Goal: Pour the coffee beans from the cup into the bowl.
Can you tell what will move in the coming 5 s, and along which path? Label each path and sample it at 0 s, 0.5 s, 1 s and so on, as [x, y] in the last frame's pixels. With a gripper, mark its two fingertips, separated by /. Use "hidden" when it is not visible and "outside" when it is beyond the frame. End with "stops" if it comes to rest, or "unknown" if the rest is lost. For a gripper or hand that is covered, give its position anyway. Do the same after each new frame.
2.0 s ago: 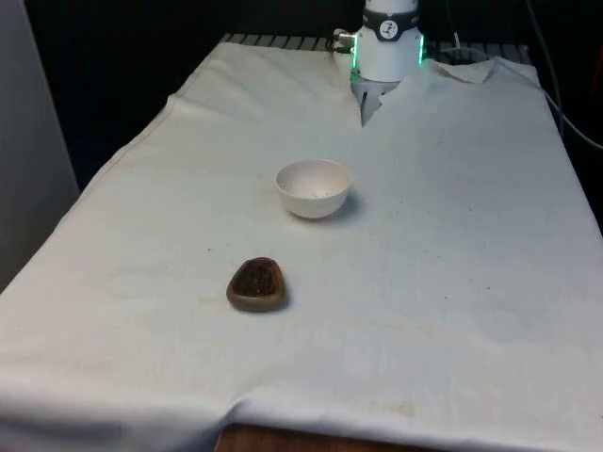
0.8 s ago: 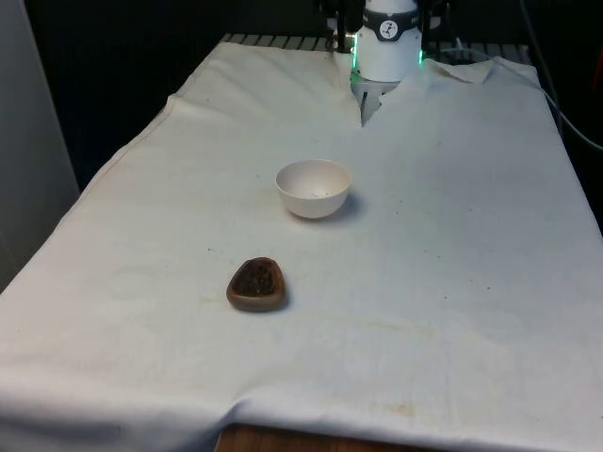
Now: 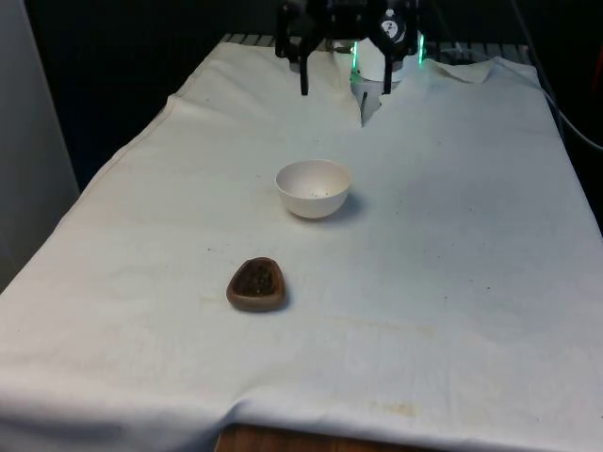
black two-finger gripper: [304, 95]/[387, 93] [277, 122]/[359, 121] [260, 154]/[343, 151] [244, 186]/[327, 182] [227, 193]/[311, 187] [214, 204]/[295, 196] [209, 221]/[288, 210] [207, 239]/[282, 224] [204, 257]/[276, 237] [210, 269]/[274, 243] [215, 286]/[273, 256]

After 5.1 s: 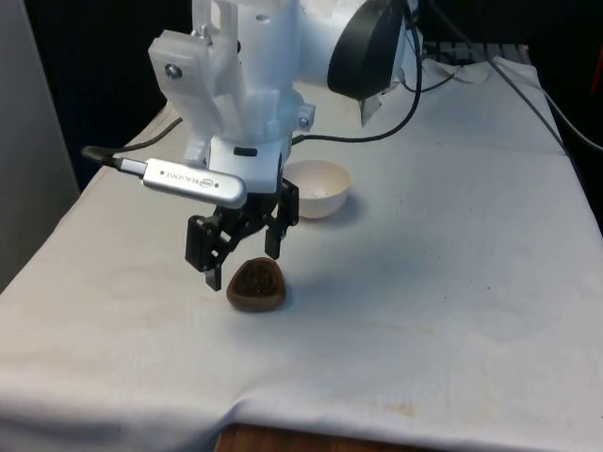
black two-finger gripper: [216, 289]/[273, 258] [219, 290]/[274, 256] [223, 292]/[273, 254] [223, 299]/[270, 260] [223, 305]/[267, 266] [221, 315]/[263, 274] [221, 323]/[259, 280] [224, 323]/[257, 279] [232, 319]/[257, 274] [238, 315]/[260, 270] [241, 316]/[262, 272]

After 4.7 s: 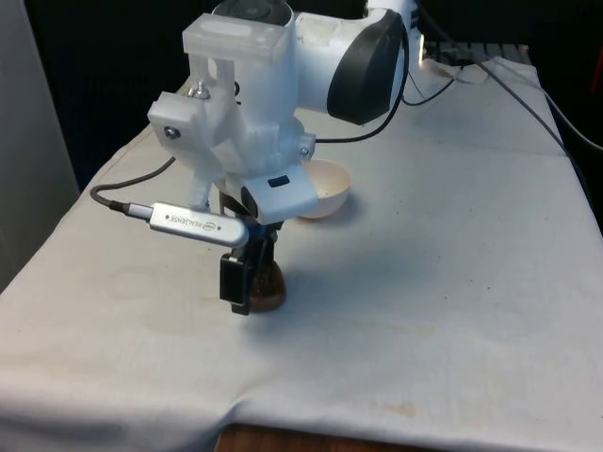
brown wooden cup of coffee beans: [256, 284] [256, 284] [256, 285] [256, 286] [257, 285] [257, 284] [256, 282] [250, 250] [244, 225] [237, 204] [231, 191]
black two-finger gripper: [240, 314]/[261, 269] [242, 317]/[262, 273] [245, 318]/[260, 282] [249, 318]/[257, 292] [250, 316]/[257, 294] [251, 313]/[256, 296] [249, 309]/[255, 293] [242, 278]/[249, 262] [235, 253]/[243, 237] [227, 232]/[236, 217] [220, 220]/[230, 206]

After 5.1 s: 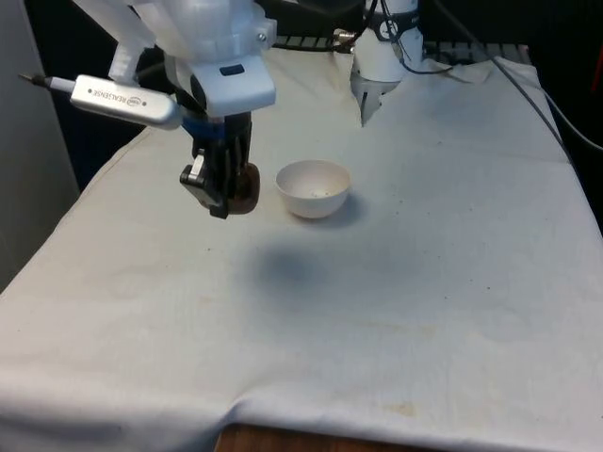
brown wooden cup of coffee beans: [229, 187] [226, 161] [226, 125] [225, 105] [224, 97] [223, 88] [220, 71] [218, 59] [217, 74] [219, 90] [225, 109]
black two-finger gripper: [219, 217]/[228, 202] [216, 189]/[225, 175] [216, 153]/[225, 140] [215, 133]/[224, 120] [213, 124]/[223, 111] [212, 115]/[222, 102] [209, 95]/[220, 84] [205, 80]/[217, 71] [203, 95]/[215, 85] [204, 112]/[217, 102] [209, 132]/[223, 121]

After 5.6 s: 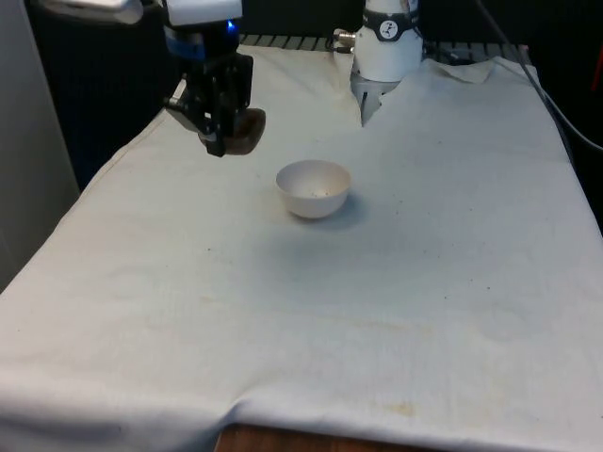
brown wooden cup of coffee beans: [233, 132] [233, 139] [233, 144] [233, 149] [235, 149] [236, 149] [237, 149] [236, 147] [235, 143] [233, 136] [232, 126]
black two-finger gripper: [216, 155]/[230, 144] [216, 162]/[230, 151] [216, 167]/[230, 155] [215, 171]/[229, 160] [216, 171]/[230, 160] [218, 171]/[232, 159] [217, 169]/[231, 158] [214, 165]/[228, 154] [210, 160]/[225, 150] [207, 151]/[222, 142] [204, 140]/[219, 131]

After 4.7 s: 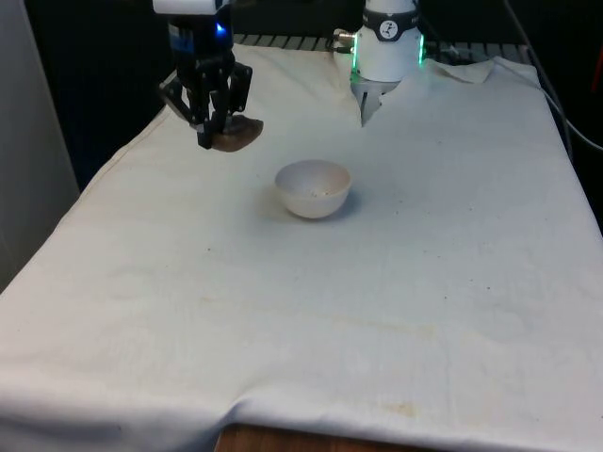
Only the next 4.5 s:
brown wooden cup of coffee beans: [233, 133] [231, 121] [229, 110] [229, 110] [235, 111] [241, 111] [246, 114] [247, 118] [249, 119] [254, 121]
black two-finger gripper: [205, 148]/[220, 138] [203, 136]/[218, 126] [199, 122]/[215, 114] [198, 121]/[214, 114] [203, 121]/[220, 115] [209, 121]/[226, 116] [212, 124]/[230, 120] [213, 127]/[230, 123] [214, 128]/[232, 124] [219, 129]/[236, 126]

